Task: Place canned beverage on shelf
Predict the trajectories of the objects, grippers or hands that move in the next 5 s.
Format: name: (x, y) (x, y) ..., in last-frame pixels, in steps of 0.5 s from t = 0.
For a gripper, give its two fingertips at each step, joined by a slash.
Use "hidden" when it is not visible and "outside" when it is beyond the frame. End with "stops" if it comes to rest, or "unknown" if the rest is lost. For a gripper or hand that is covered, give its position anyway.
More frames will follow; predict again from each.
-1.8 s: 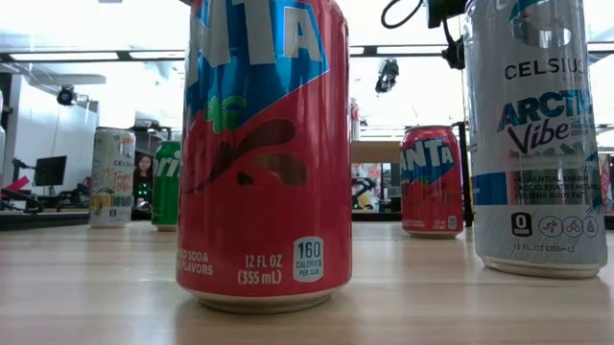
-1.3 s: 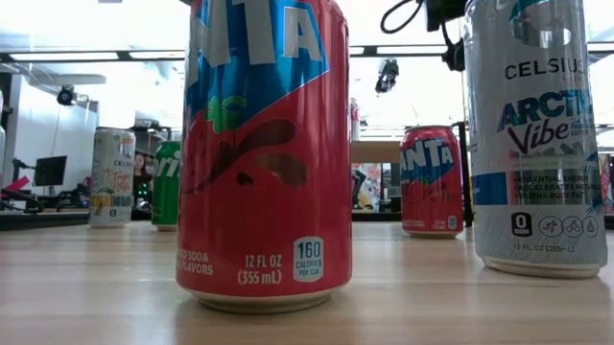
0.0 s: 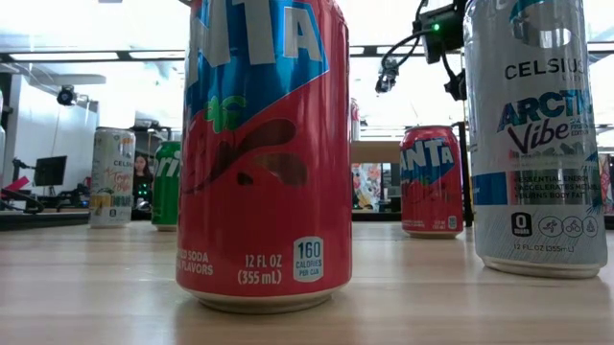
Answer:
red Fanta can: hidden hidden hidden hidden hidden hidden hidden hidden hidden (453, 83) (402, 74)
robot's right gripper: (512, 140)/(526, 135) (507, 160)/(522, 156) (502, 170)/(519, 166) (495, 173)/(513, 170) (495, 173)/(512, 170) (495, 173)/(512, 170) (493, 170)/(509, 167) (486, 141)/(502, 141) (484, 89)/(499, 96) (444, 40)/(457, 61) (379, 32)/(390, 51)

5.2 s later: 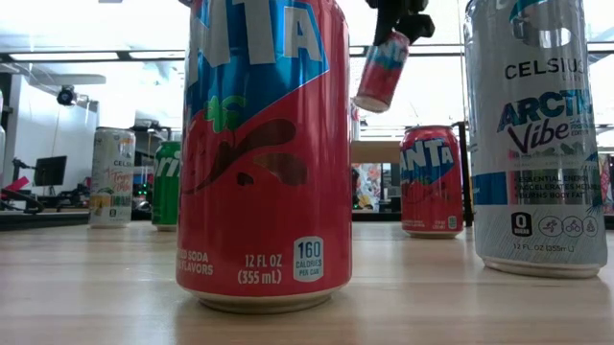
red Fanta can: (382, 71) (384, 82) (387, 93) (387, 104) (387, 110) stops
robot's right gripper: (382, 50)/(393, 61) (378, 66)/(388, 73) (383, 74)/(393, 80) (384, 89)/(395, 92) (382, 94)/(393, 97) (382, 93)/(394, 97) (382, 92)/(395, 96) (370, 65)/(386, 70) (347, 15)/(354, 24) (357, 44)/(359, 45) (356, 88)/(357, 88)

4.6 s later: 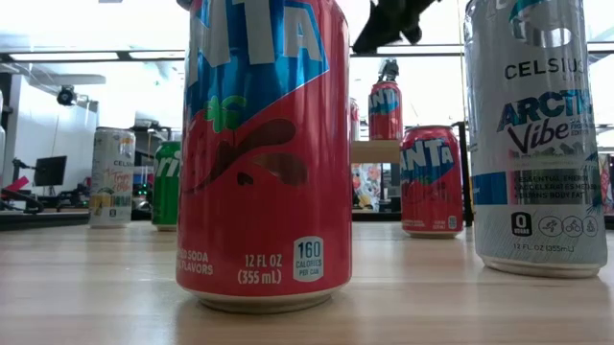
robot's right gripper: (356, 56)/(357, 57) (363, 95)/(363, 95) (374, 91)/(374, 91) (381, 96)/(382, 96) (385, 85)/(386, 85) (372, 55)/(372, 55) (392, 77)/(393, 77) (389, 83)/(389, 83) (392, 89)/(393, 90) (402, 94)/(403, 94) (401, 90)/(401, 90)

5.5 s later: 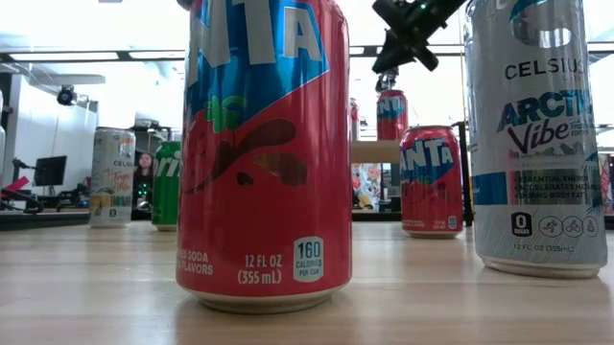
red Fanta can: (391, 117) (391, 117) (395, 118) (399, 118) (402, 119) stops
robot's right gripper: (373, 72)/(373, 73) (373, 92)/(374, 92) (382, 94)/(382, 94) (387, 93)/(387, 93) (390, 94)/(391, 95) (390, 93)/(390, 93) (383, 98)/(384, 98) (387, 98)/(387, 98) (385, 79)/(385, 79) (416, 98)/(416, 98) (410, 103)/(411, 102)

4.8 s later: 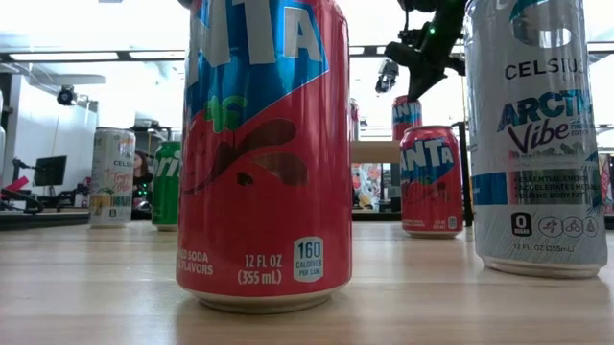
robot's left gripper: outside outside (261, 12)/(261, 12) (262, 64)/(262, 64) (272, 83)/(272, 83) (271, 97)/(271, 97) (276, 104)/(276, 104) (270, 107)/(270, 107) (264, 110)/(264, 110) (264, 113)/(264, 113) (275, 117)/(275, 117)
robot's right gripper: (410, 99)/(411, 99) (408, 104)/(409, 104) (398, 85)/(399, 85) (405, 81)/(405, 81) (415, 84)/(415, 84) (419, 95)/(419, 95) (420, 99)/(420, 99) (422, 104)/(422, 104) (419, 108)/(419, 108) stops

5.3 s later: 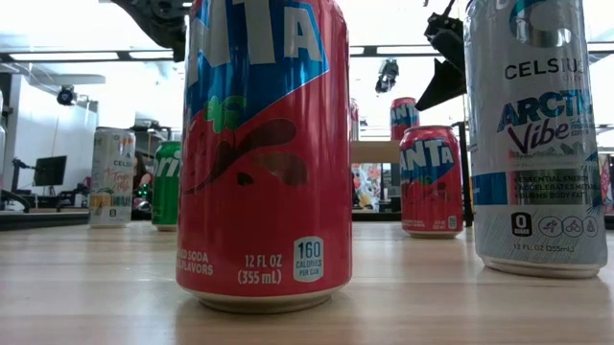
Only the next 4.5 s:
robot's left gripper: (281, 119)/(281, 119) (280, 115)/(280, 115) (280, 112)/(280, 112) (259, 117)/(259, 117) (263, 122)/(263, 122) (263, 121)/(263, 121) (257, 86)/(257, 86) (267, 82)/(267, 82) (272, 108)/(272, 108) (271, 109)/(271, 109)
robot's right gripper: (418, 108)/(418, 108) (418, 108)/(418, 108) (418, 108)/(418, 108) (418, 108)/(418, 108) (418, 108)/(418, 108) (418, 108)/(418, 108) (417, 105)/(418, 105) (407, 82)/(407, 83) (405, 79)/(405, 79) (404, 78)/(404, 78)

